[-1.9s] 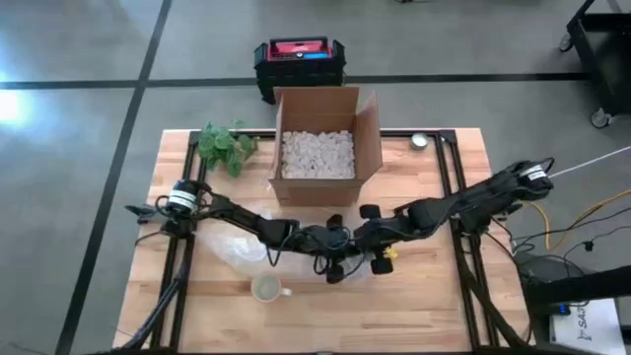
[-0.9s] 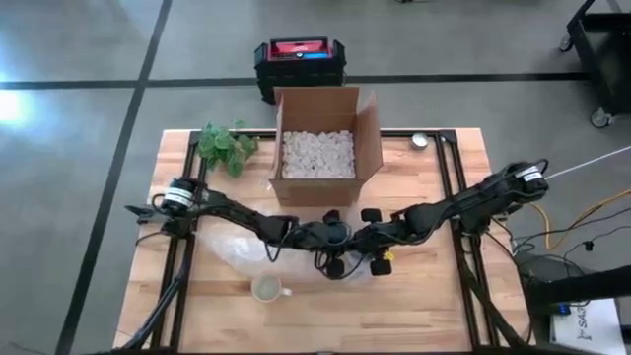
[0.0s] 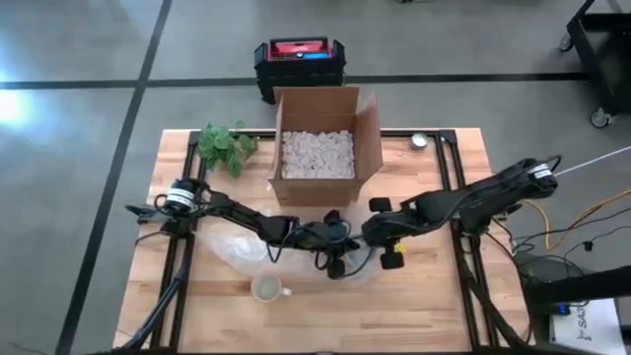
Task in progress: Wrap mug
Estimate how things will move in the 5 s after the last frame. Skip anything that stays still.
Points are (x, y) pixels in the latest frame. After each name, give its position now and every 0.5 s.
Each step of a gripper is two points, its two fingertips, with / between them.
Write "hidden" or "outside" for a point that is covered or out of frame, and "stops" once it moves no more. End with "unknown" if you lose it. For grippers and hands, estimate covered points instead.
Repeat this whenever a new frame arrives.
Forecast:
left gripper: (346, 248)/(346, 253) (346, 248)/(346, 253) (346, 248)/(346, 253) (346, 248)/(346, 253) (346, 248)/(346, 253) (347, 248)/(347, 254) (355, 242)/(355, 257) (361, 244)/(362, 257) (357, 248)/(357, 257) stops
right gripper: (366, 238)/(369, 249) (385, 218)/(385, 234) (378, 223)/(377, 239) (367, 227)/(368, 239) (364, 238)/(366, 244) (364, 242)/(366, 247) (363, 244)/(365, 248) (364, 244)/(366, 248) (363, 244)/(365, 248) (364, 239)/(367, 249) (371, 228)/(374, 244)

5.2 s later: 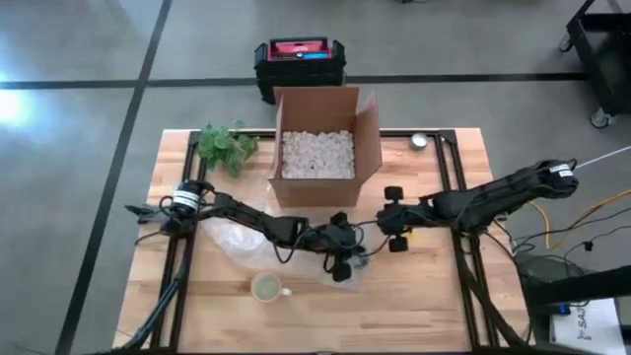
dark mug: (354, 257) (352, 259) (350, 263) (351, 263) (350, 264) (348, 267) (348, 268) (344, 269) stops
bubble wrap sheet: (340, 256) (339, 257) (340, 261) (342, 262) (341, 263) (340, 265) stops
left gripper: (354, 251)/(354, 257) (352, 252)/(352, 259) (347, 248)/(345, 263) (347, 257)/(346, 267) (346, 261)/(345, 268) (342, 263)/(341, 270) stops
right gripper: (375, 223)/(378, 240) (359, 246)/(366, 259) (353, 254)/(358, 262) (365, 244)/(370, 256) (358, 244)/(364, 258) (352, 251)/(356, 261) (353, 254)/(356, 261) (343, 262)/(346, 268) (336, 267)/(339, 273) stops

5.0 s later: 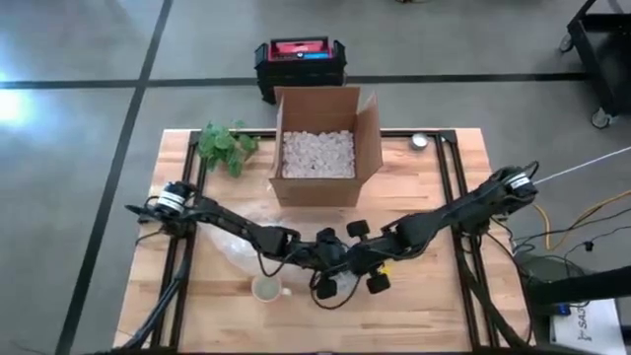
right gripper: (332, 265)/(335, 271) (330, 268)/(333, 273) (325, 266)/(327, 270) (326, 266)/(328, 270) (328, 264)/(331, 269) (328, 262)/(330, 267) (326, 260)/(329, 265) (324, 261)/(327, 266) (330, 258)/(333, 264) (327, 260)/(330, 265) (328, 253)/(331, 259)

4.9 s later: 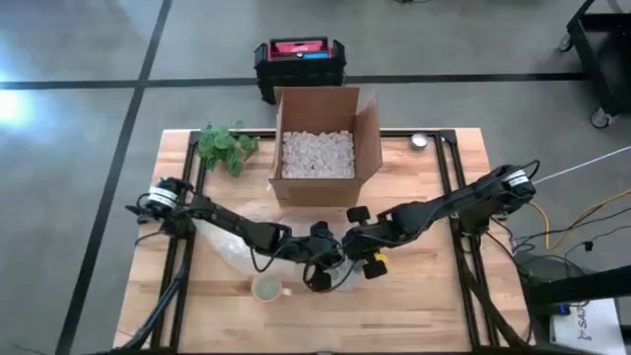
right gripper: (329, 251)/(332, 257) (324, 260)/(327, 265) (326, 261)/(329, 266) (327, 261)/(330, 266) (328, 261)/(331, 266) (326, 262)/(329, 267) (325, 263)/(328, 268) (325, 264)/(328, 269) (326, 265)/(329, 270) (338, 253)/(341, 258) (332, 256)/(335, 261)

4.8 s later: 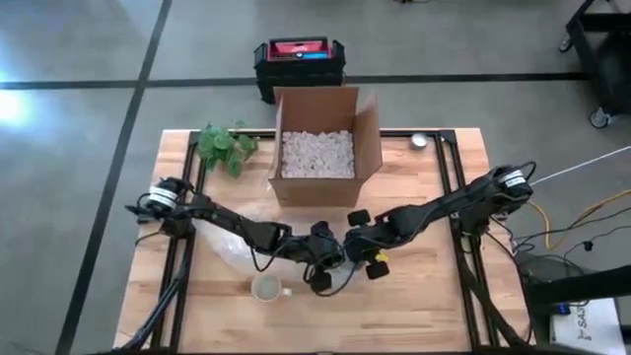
dark mug: (337, 264) (337, 264) (337, 264) (337, 264) (337, 264) (337, 264) (337, 264) (339, 264) (351, 256) (360, 211) (338, 131)
bubble wrap sheet: (336, 260) (336, 260) (336, 260) (336, 260) (336, 260) (336, 260) (336, 260) (338, 260) (350, 253) (359, 208) (338, 128)
right gripper: (335, 253)/(338, 259) (328, 259)/(331, 264) (338, 252)/(341, 258) (330, 259)/(333, 265) (331, 263)/(334, 269) (328, 264)/(331, 271) (331, 255)/(337, 268) (336, 256)/(344, 271) (350, 252)/(358, 267) (359, 210)/(366, 225) (338, 131)/(341, 147)

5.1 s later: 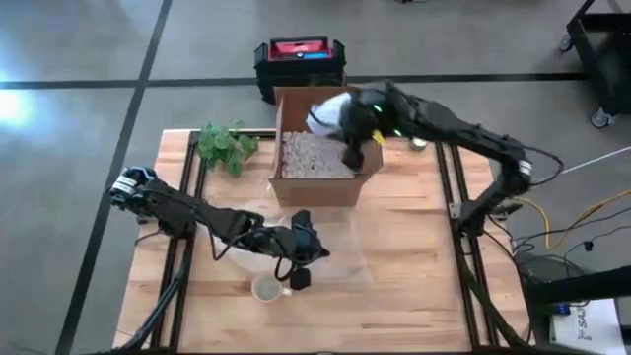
dark mug: (332, 117) hidden hidden (313, 152) stops
bubble wrap sheet: (332, 114) (322, 136) (316, 146) (314, 149) (314, 149) (314, 148) (314, 146) stops
bubble wrap sheet: (286, 244) (286, 244) (286, 244) (286, 244) (286, 244) (286, 244) (291, 246) (305, 250) (314, 251) stops
left gripper: (329, 252)/(329, 255) (329, 254)/(329, 257) (325, 253)/(323, 258) (290, 242)/(278, 262) (269, 238)/(253, 265) (255, 242)/(244, 263) (245, 247)/(239, 257) (245, 245)/(243, 249) (247, 245)/(244, 249) (249, 243)/(243, 251) (255, 227)/(245, 241)
right gripper: (331, 117)/(334, 133) (319, 133)/(325, 146) (315, 142)/(325, 157) (348, 163)/(353, 182) (355, 214)/(359, 234) (348, 250)/(351, 267) (351, 264)/(352, 275) (371, 273)/(372, 276) (381, 269)/(382, 273) (377, 268)/(380, 275) (383, 268)/(388, 283)

